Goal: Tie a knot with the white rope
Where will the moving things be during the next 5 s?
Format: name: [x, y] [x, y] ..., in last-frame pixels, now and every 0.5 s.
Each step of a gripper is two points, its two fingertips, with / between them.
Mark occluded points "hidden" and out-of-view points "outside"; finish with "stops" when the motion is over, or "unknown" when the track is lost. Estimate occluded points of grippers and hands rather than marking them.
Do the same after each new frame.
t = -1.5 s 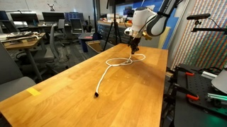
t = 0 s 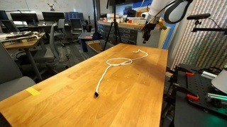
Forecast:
gripper: [143, 38]/[144, 43] [134, 43]/[140, 51] [115, 46]/[122, 56] [118, 54]/[126, 63] [124, 71]/[135, 78] [123, 70]/[134, 76] [118, 58]/[130, 64] [122, 63]/[134, 68] [118, 60]/[130, 66] [113, 52]/[120, 59] [116, 57]/[124, 63]

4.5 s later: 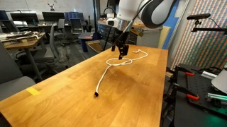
white rope: [120, 65] [120, 65] [120, 65] [120, 65] [120, 65] [119, 64] [115, 65] [102, 61] [89, 54] [92, 53] [101, 53]
gripper: [113, 52]/[120, 59] [115, 57]/[123, 63] [112, 55]/[122, 59] [105, 61]/[115, 65] [101, 65]/[109, 69] [104, 67]/[106, 69] [102, 65]/[103, 66] [84, 45]/[85, 45] outside outside outside

